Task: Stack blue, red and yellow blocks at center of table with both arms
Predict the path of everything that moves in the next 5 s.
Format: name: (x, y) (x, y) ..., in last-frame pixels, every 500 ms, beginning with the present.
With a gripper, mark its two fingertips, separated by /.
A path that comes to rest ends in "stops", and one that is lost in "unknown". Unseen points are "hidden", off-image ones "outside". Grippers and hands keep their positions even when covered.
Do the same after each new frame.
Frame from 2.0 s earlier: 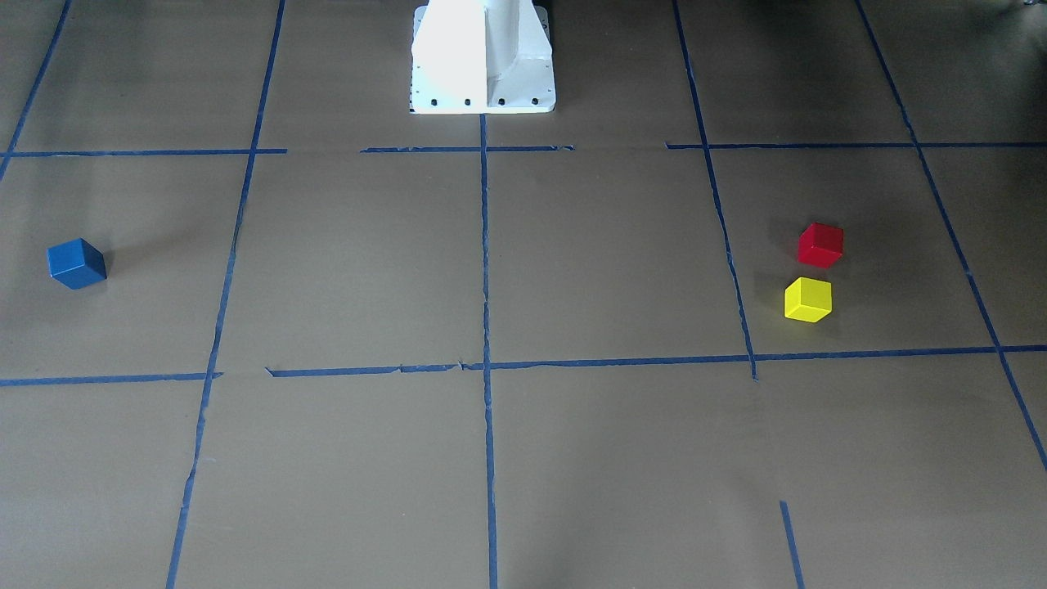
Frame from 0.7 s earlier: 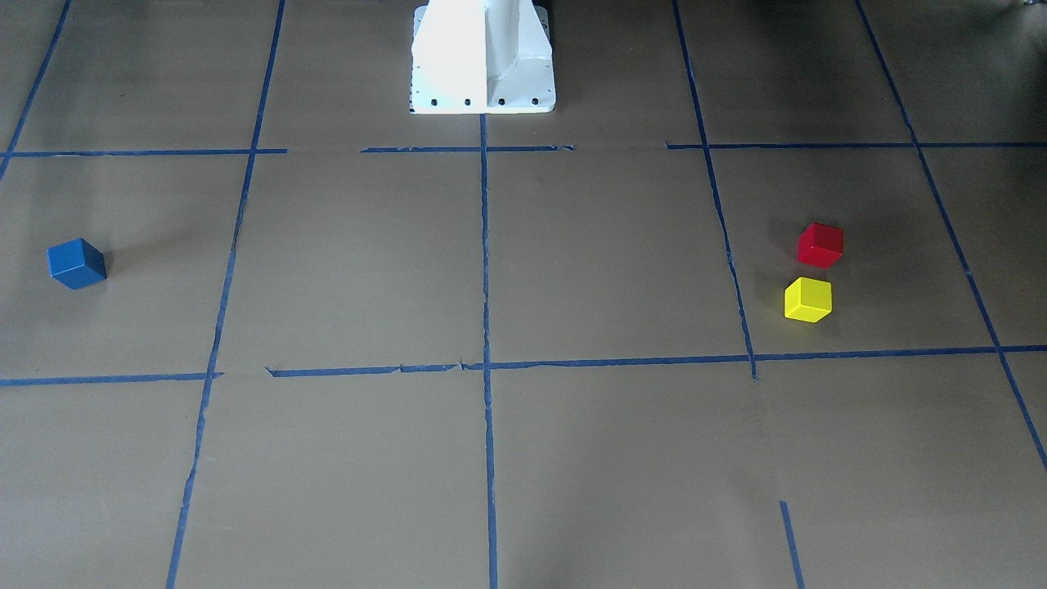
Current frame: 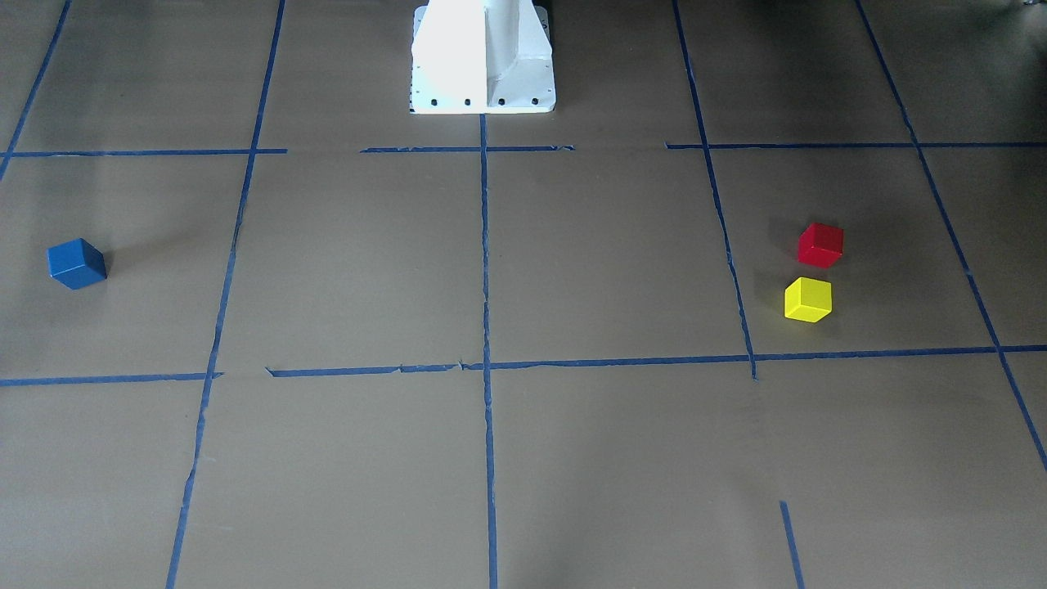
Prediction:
blue block: (77, 263) (77, 263) (75, 264) (73, 266) (70, 267) (193, 257) (320, 247) (446, 238) (462, 238) (473, 238) (481, 239)
robot's right gripper: outside (22, 218)/outside (67, 247)/(6, 273) (99, 262)/(40, 282) (95, 266)/(48, 281) (136, 248)/(100, 258) (325, 232)/(291, 237) (467, 243)/(435, 241) (497, 251)/(465, 248) stops

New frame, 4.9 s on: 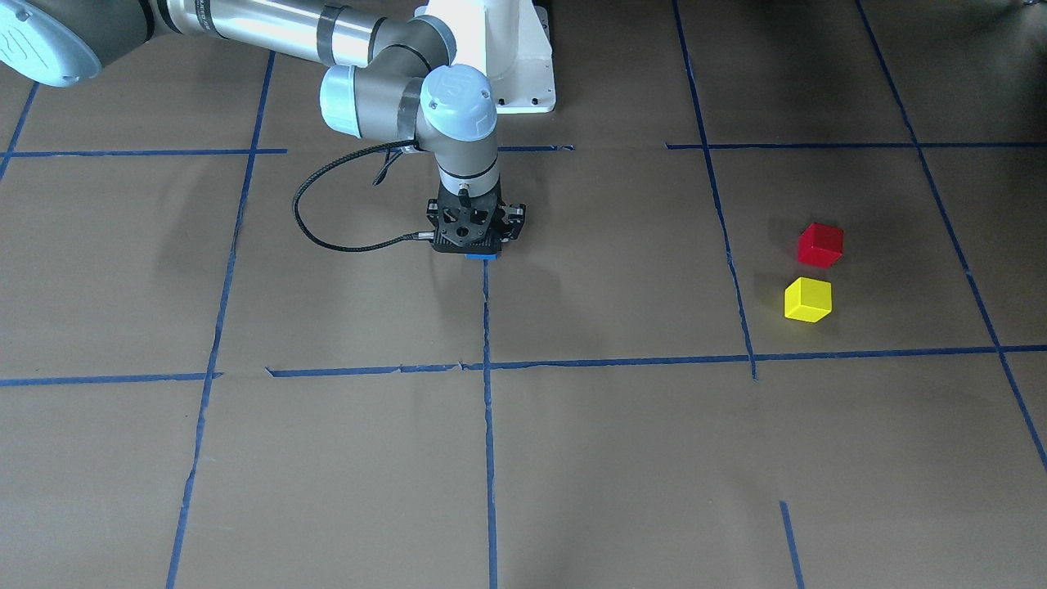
red block: (820, 245) (820, 245) (820, 245) (820, 245) (820, 245) (820, 245) (820, 245) (820, 245) (799, 242) (743, 226) (611, 197)
robot's left gripper: outside outside outside outside/(1044, 189) (1022, 221)/(960, 207) (913, 238)/(856, 220) (865, 241)/(810, 228) (842, 249)/(789, 235) (830, 256)/(798, 249) (768, 238)/(734, 232) (621, 193)/(587, 191)
robot's right gripper: (496, 247)/(465, 245) (498, 245)/(466, 244) (498, 246)/(467, 245) (517, 239)/(462, 239) (495, 221)/(434, 222) (428, 207)/(366, 208) (414, 200)/(352, 202) (413, 200)/(351, 202) (394, 198)/(332, 200) (336, 198)/(273, 201) (281, 205)/(215, 209)

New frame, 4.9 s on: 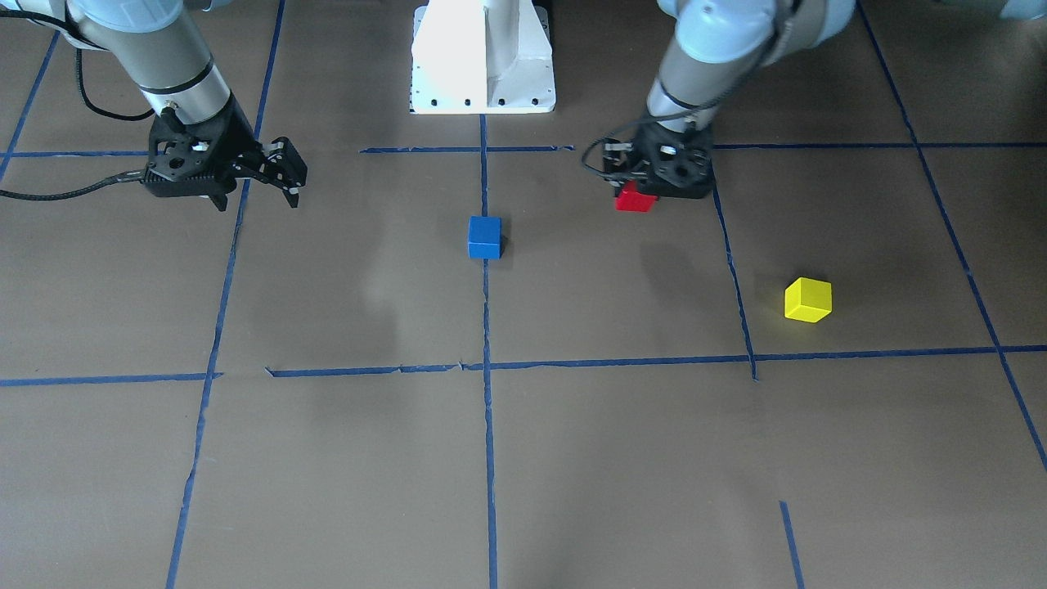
red block: (636, 191) (541, 213) (495, 221) (487, 221) stops
robot's left gripper: (655, 200)/(621, 198) (550, 212)/(514, 211) (508, 233)/(473, 232) (500, 226)/(467, 225) (499, 230)/(465, 228) (498, 232)/(464, 229) (497, 236)/(463, 233) (510, 234)/(453, 230) (534, 214)/(473, 208) (658, 234)/(596, 222) (787, 273)/(722, 263)
robot's right gripper: (294, 202)/(229, 206) (250, 212)/(182, 216) (225, 216)/(156, 219) (223, 214)/(154, 219) (225, 214)/(155, 218) (225, 214)/(157, 218) (226, 214)/(157, 219) (228, 214)/(159, 219) (227, 214)/(158, 219) (220, 211)/(152, 216) (205, 211)/(136, 214)

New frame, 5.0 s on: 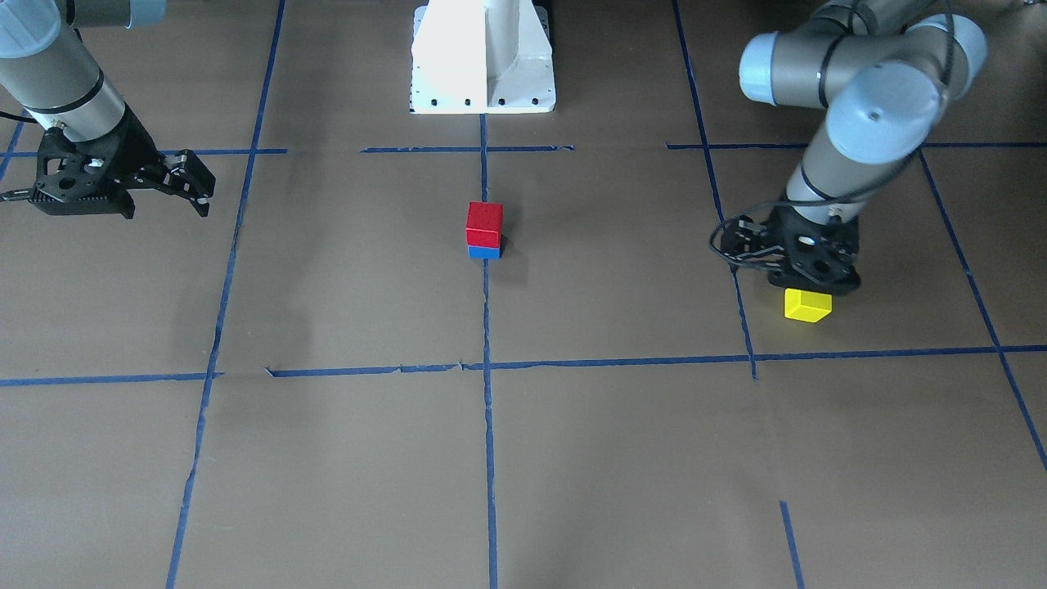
yellow block: (808, 299) (808, 299) (808, 299) (808, 299) (780, 295) (752, 291) (642, 253) (486, 196) (480, 200) (481, 208) (482, 210)
robot's left gripper: (794, 276)/(729, 266) (849, 321)/(788, 311) (853, 314)/(795, 304) (847, 310)/(790, 300) (815, 306)/(776, 297) (750, 296)/(716, 289) (582, 232)/(546, 228) (497, 200)/(460, 198) (497, 216)/(461, 216) stops
robot's right gripper: (203, 211)/(134, 214) (198, 210)/(130, 212) (200, 210)/(132, 212) (201, 210)/(133, 212) (202, 210)/(134, 212) (202, 209)/(133, 211) (177, 213)/(107, 214) (164, 215)/(93, 216) stops

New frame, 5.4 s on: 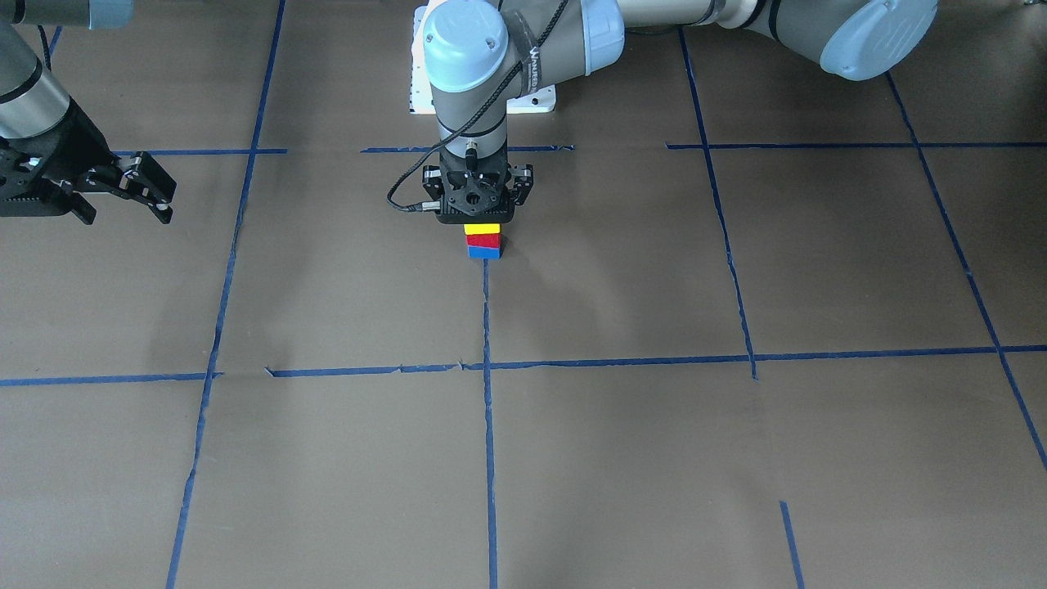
robot's left gripper: (498, 218)/(463, 219) (501, 218)/(466, 219) (505, 216)/(460, 217) (509, 204)/(447, 203) (608, 197)/(543, 192) (818, 208)/(751, 193) outside/(995, 179) outside outside outside outside
robot's right gripper: (164, 217)/(93, 218) (164, 217)/(93, 218) (166, 217)/(94, 218) (169, 214)/(98, 216) (113, 217)/(39, 224) (13, 227)/outside outside outside outside outside outside

